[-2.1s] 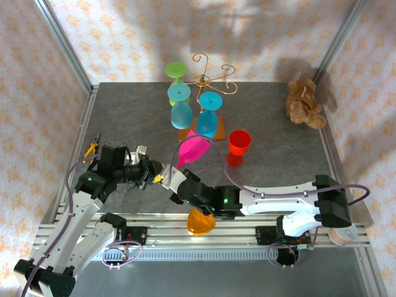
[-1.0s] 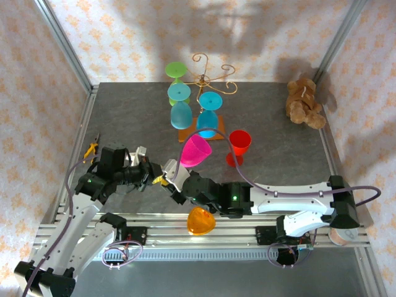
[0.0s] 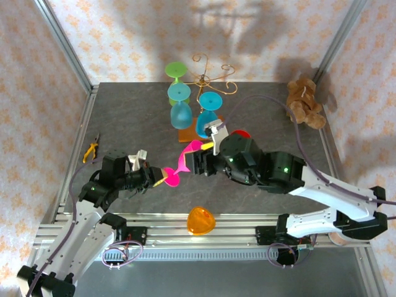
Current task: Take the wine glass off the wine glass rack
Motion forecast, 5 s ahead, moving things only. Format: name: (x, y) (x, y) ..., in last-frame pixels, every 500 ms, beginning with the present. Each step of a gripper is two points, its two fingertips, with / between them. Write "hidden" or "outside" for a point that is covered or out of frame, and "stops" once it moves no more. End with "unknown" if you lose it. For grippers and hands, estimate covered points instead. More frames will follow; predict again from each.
pink wine glass: (186, 161) (187, 159) (187, 159) (187, 160) (192, 161) (206, 163) (224, 169) (233, 173) (236, 174) (238, 176) (238, 176)
robot's left gripper: (167, 176)/(167, 176) (167, 173)/(167, 173) (167, 173)/(167, 173) (166, 174)/(166, 174) (164, 174)/(166, 171) (153, 173)/(157, 171) (151, 175)/(155, 172) stops
robot's right gripper: (186, 154)/(201, 148) (189, 149)/(203, 145) (185, 155)/(190, 153) (186, 155)/(186, 155) (189, 155)/(189, 155) (202, 159)/(202, 159) (221, 166)/(221, 166) (232, 168)/(232, 168) (231, 168)/(231, 168) (229, 170)/(231, 170) (227, 167)/(235, 166)

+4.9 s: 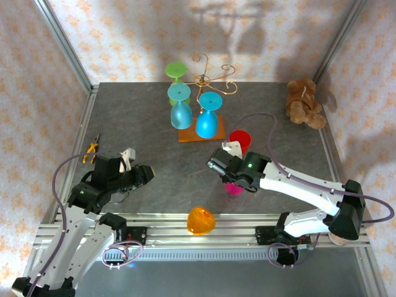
bright blue wine glass: (209, 116) (209, 116) (209, 116) (209, 116) (209, 115) (211, 114) (212, 113) (209, 112) (207, 111) (207, 109) (210, 102)
robot's left gripper: (150, 175)/(154, 173) (148, 161)/(153, 159) (153, 133)/(159, 130) (158, 121)/(165, 117) stops
robot's right gripper: (228, 170)/(235, 168) (234, 144)/(245, 144) (234, 109)/(246, 114) (219, 104)/(228, 110) (214, 104)/(221, 108) (215, 103)/(218, 106) (215, 103)/(216, 104) (213, 102)/(213, 102) (211, 99)/(211, 99) (208, 98)/(208, 98) (213, 90)/(213, 90)

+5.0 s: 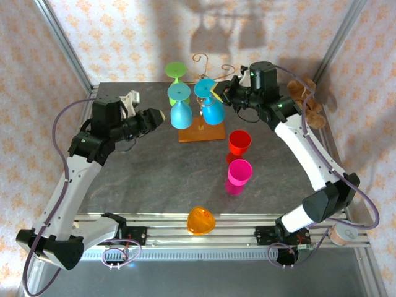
bright blue wine glass: (210, 102) (216, 101) (224, 103) (224, 117) (213, 135) (202, 147) (192, 160) (186, 160) (182, 155) (177, 151) (175, 148)
robot's left gripper: (157, 120)/(164, 116) (156, 120)/(163, 116) (155, 121)/(161, 117) (149, 132)/(156, 128) (139, 150)/(147, 146) (138, 167)/(147, 162) (141, 170)/(150, 164) (148, 172)/(156, 165) (152, 171)/(159, 163) (154, 170)/(161, 163) (156, 168)/(161, 162)
robot's right gripper: (213, 90)/(213, 90) (219, 87)/(219, 87) (227, 93)/(227, 93) (232, 106)/(232, 106) (213, 132)/(213, 132) (195, 159)/(195, 159) (181, 166)/(181, 166) (179, 174)/(179, 174) (174, 173)/(174, 173) (167, 171)/(167, 171) (166, 170)/(166, 170)

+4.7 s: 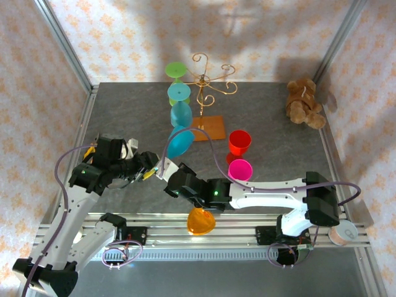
bright blue wine glass: (175, 149) (174, 148) (177, 149) (179, 150) (180, 149) (180, 149) (180, 149) (179, 148) (180, 149) (181, 152) (187, 153)
robot's left gripper: (154, 170)/(161, 163) (156, 168)/(161, 162) (158, 165)/(160, 162) stops
robot's right gripper: (166, 170)/(166, 170) (166, 170)/(166, 170) (163, 169)/(163, 169) (164, 172)/(164, 172) (160, 170)/(164, 164) (168, 159)/(177, 151) (183, 146)/(196, 140) (184, 145)/(193, 142) (183, 146)/(185, 145) (184, 146)/(184, 146) (187, 146)/(187, 146)

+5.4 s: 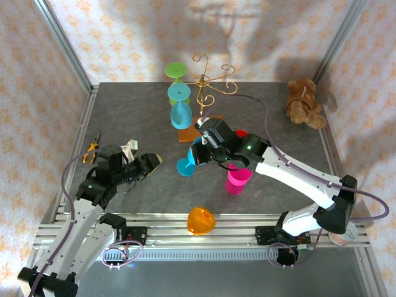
bright blue wine glass: (196, 155) (205, 152) (211, 149) stops
robot's left gripper: (157, 164)/(161, 160) (156, 165)/(160, 161) (156, 165)/(160, 161) (156, 166)/(160, 161) (155, 166)/(160, 162) (155, 166)/(160, 162) (153, 154)/(158, 150) (150, 119)/(156, 115) (147, 109)/(154, 104) (146, 109)/(153, 105) (146, 113)/(153, 108)
robot's right gripper: (194, 149)/(194, 149) (200, 151)/(200, 151) (205, 148)/(205, 148) (205, 148)/(205, 148) (204, 148)/(207, 147) (201, 144)/(210, 141) (209, 133)/(222, 130) (206, 94)/(220, 94) (187, 85)/(201, 88) (185, 89)/(196, 91) (183, 90)/(193, 92)

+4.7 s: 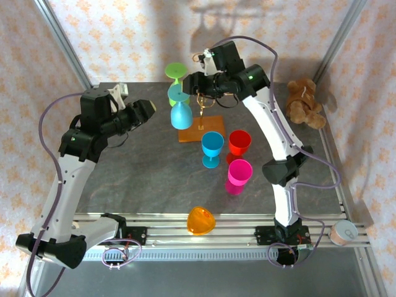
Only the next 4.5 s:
light blue wine glass: (181, 107) (181, 107) (180, 107) (180, 105) (181, 102) (183, 98) (182, 95) (181, 93) (183, 92) (184, 91)
robot's right gripper: (184, 90)/(194, 92) (182, 89)/(192, 91) (182, 90)/(189, 91) (184, 91)/(187, 92) (185, 91)/(185, 91) (184, 87)/(184, 87) (181, 83)/(181, 83) (182, 79)/(182, 79) (186, 76)/(186, 76) (188, 77)/(188, 77)

